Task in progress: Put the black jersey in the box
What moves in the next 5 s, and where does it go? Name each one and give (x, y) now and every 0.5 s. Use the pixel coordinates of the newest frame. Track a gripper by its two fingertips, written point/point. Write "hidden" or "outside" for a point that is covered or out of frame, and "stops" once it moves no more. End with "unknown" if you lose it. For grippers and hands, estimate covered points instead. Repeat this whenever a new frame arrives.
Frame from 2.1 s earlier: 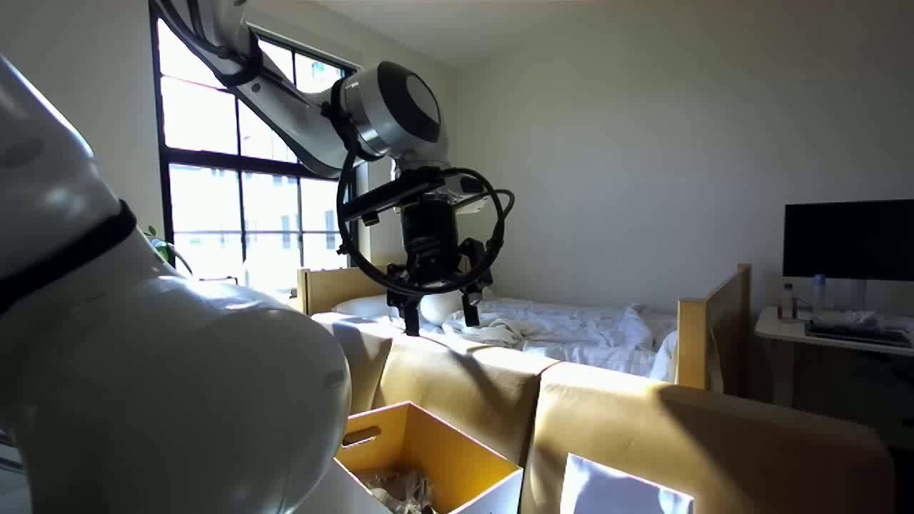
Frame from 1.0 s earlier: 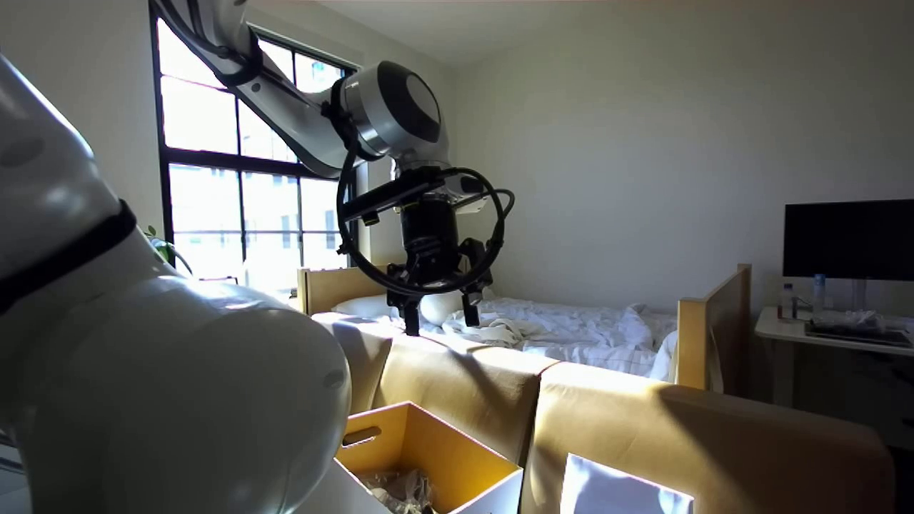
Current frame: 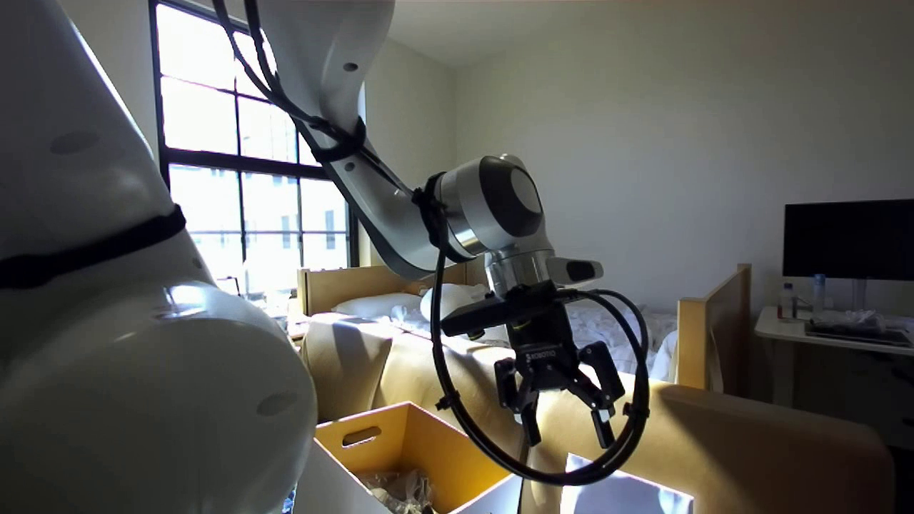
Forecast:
gripper: (606, 445)/(540, 444) (611, 446)/(544, 445) (604, 461)/(541, 455) outside outside outside outside outside outside outside outside

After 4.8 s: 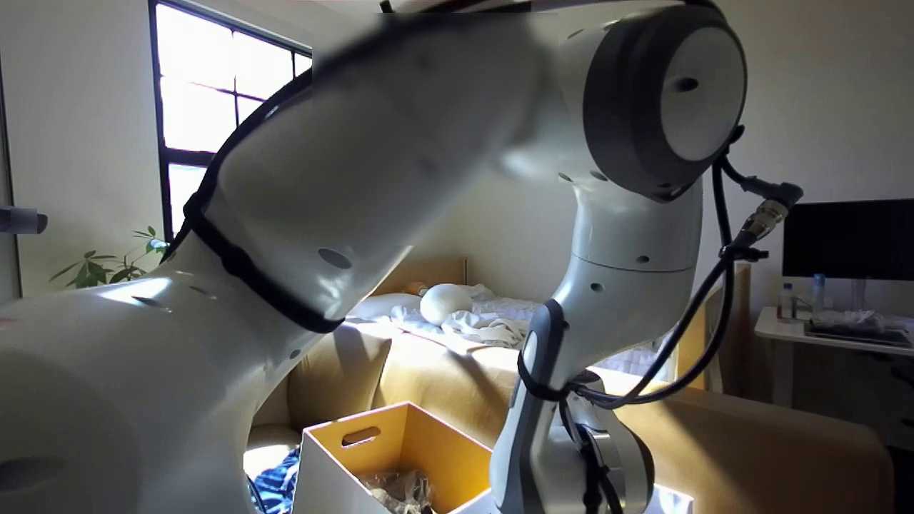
black jersey: hidden hidden (626, 485) (647, 463) (668, 440) (654, 406) (617, 364) (579, 322) (565, 290) (557, 260) (533, 231)
gripper: outside outside (600, 463)/(590, 462) (618, 460)/(609, 460) (680, 345)/(672, 348) (643, 264)/(637, 270) (591, 259)/(586, 263) (567, 207)/(563, 212) (534, 173)/(531, 178) (528, 118)/(526, 124) (507, 129)/(504, 134)

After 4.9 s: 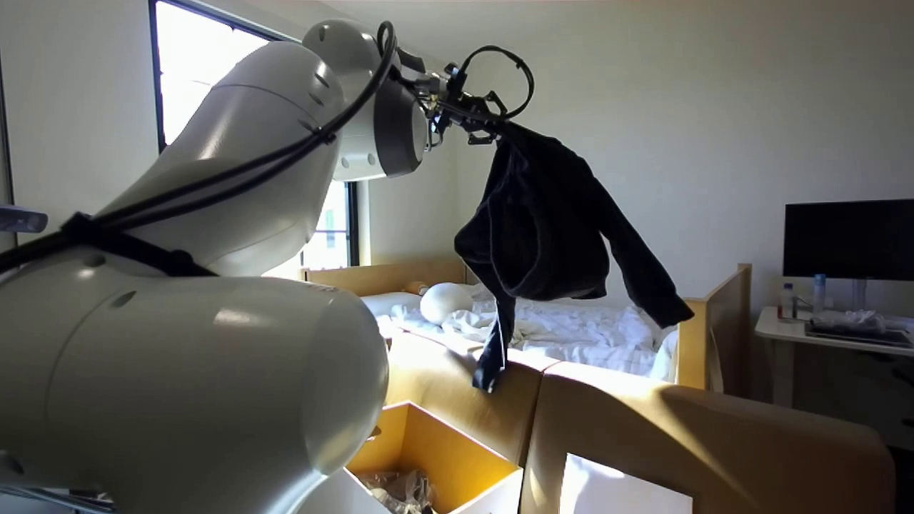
black jersey: (550, 234) (434, 216) (403, 237) (388, 290) (378, 334) (389, 357) (422, 395) (455, 433) (437, 434) (407, 447) (398, 457)
gripper: (516, 130)/(513, 136) (448, 111)/(445, 117) (408, 133)/(404, 137) (388, 182)/(383, 185) (364, 226)/(360, 228) (382, 250)/(380, 253) (442, 311)/(440, 316) (483, 349)/(482, 352) (445, 348)/(443, 349) (377, 377)/(376, 376) (366, 386)/(362, 383)

